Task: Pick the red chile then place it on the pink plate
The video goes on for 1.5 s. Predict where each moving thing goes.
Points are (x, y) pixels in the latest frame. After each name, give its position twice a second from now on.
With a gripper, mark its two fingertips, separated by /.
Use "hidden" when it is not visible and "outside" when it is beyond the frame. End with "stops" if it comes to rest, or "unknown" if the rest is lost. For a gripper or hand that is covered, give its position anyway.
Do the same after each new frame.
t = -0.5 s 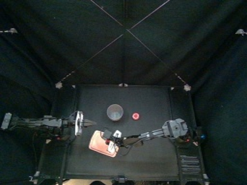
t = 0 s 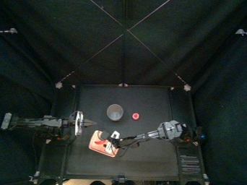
right gripper: (103, 145)/(107, 138) (112, 136)/(116, 127) (131, 130)/(132, 121) (142, 134)/(141, 126)

